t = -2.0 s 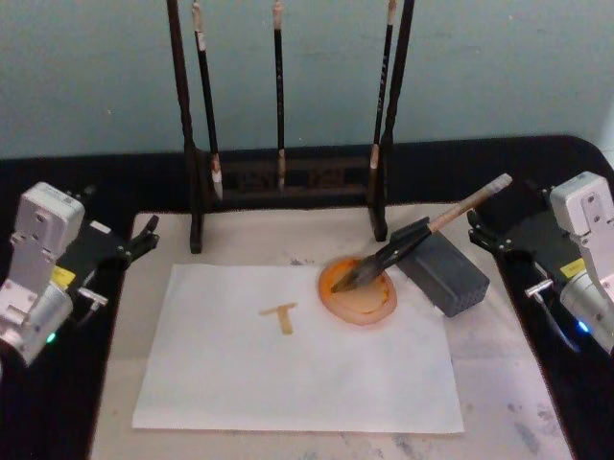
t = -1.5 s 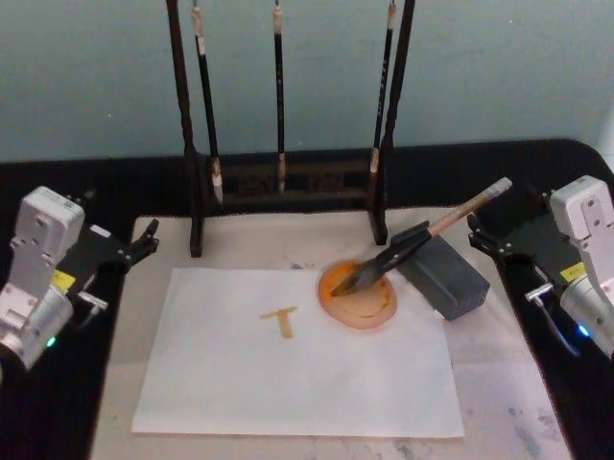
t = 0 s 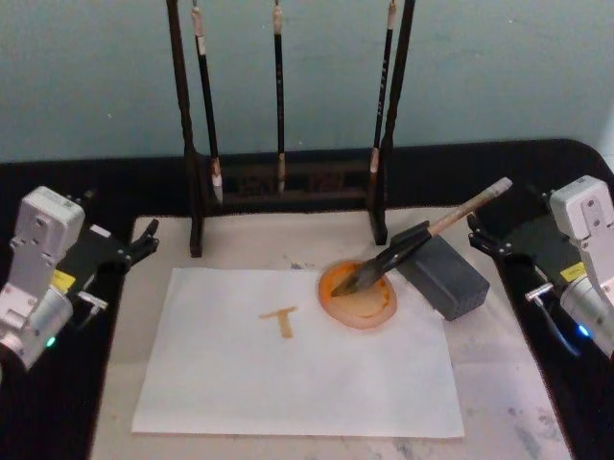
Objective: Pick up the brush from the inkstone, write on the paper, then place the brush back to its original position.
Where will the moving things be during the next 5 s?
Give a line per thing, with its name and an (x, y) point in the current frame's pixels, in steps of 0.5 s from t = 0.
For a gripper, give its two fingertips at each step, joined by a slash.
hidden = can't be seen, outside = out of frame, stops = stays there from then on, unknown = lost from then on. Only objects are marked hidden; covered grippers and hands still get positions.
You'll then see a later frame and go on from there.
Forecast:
robot's right gripper: (470, 213)/(526, 182) (470, 214)/(526, 182) (474, 204)/(529, 189) (479, 195)/(516, 213) (460, 186)/(488, 214) (449, 180)/(473, 212) (452, 186)/(475, 218) (453, 186)/(474, 216) (457, 192)/(469, 208) (463, 199)/(467, 204) (463, 192)/(467, 198)

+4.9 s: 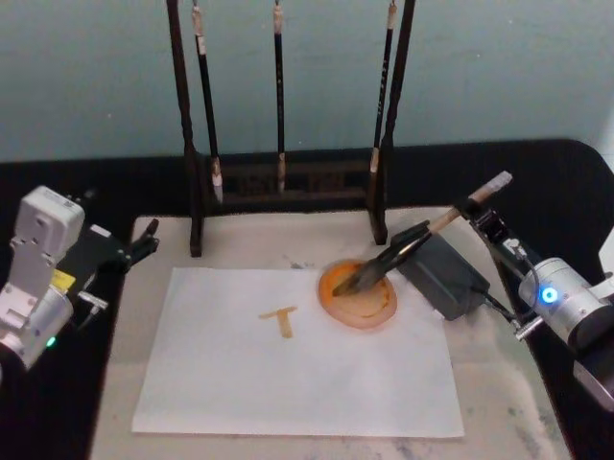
large calligraphy brush: (416, 237) (416, 205) (397, 178) (357, 195) (318, 213) (304, 235) (302, 240) (302, 240) (304, 244) (305, 250) (306, 255)
robot's right gripper: (463, 196)/(467, 201) (461, 162)/(465, 167) (429, 130)/(435, 131) (365, 145)/(372, 141) (331, 167)/(339, 163) (311, 190)/(318, 185) (310, 193)/(318, 188) (311, 188)/(319, 184) (311, 195)/(318, 190) (311, 208)/(319, 203) (312, 211)/(319, 206)

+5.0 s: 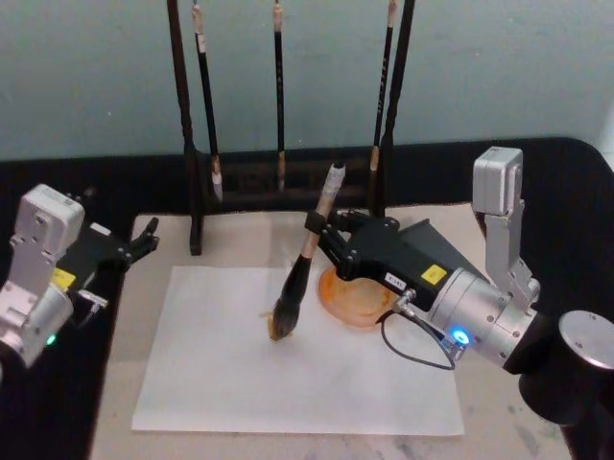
large calligraphy brush: (306, 255) (316, 231) (375, 186) (429, 184) (430, 204) (428, 216) (426, 225) (424, 232) (422, 236) stops
robot's right gripper: (312, 211)/(319, 206) (326, 185)/(334, 180) (399, 138)/(407, 136) (469, 139)/(475, 142) (474, 165)/(478, 169) (474, 179)/(477, 184) (473, 186)/(476, 191) (470, 190)/(473, 195) (468, 196)/(471, 201) stops

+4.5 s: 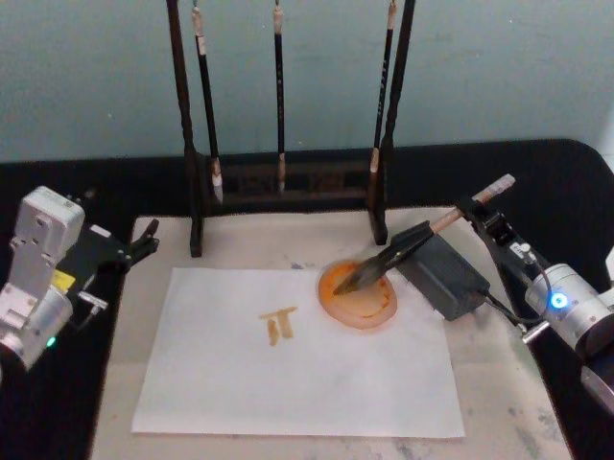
robot's right gripper: (466, 198)/(469, 203) (466, 198)/(469, 203) (461, 189)/(471, 208) (458, 183)/(475, 215) (461, 186)/(479, 217) (476, 200)/(498, 230) (454, 207)/(498, 216) (435, 222)/(491, 207) stops

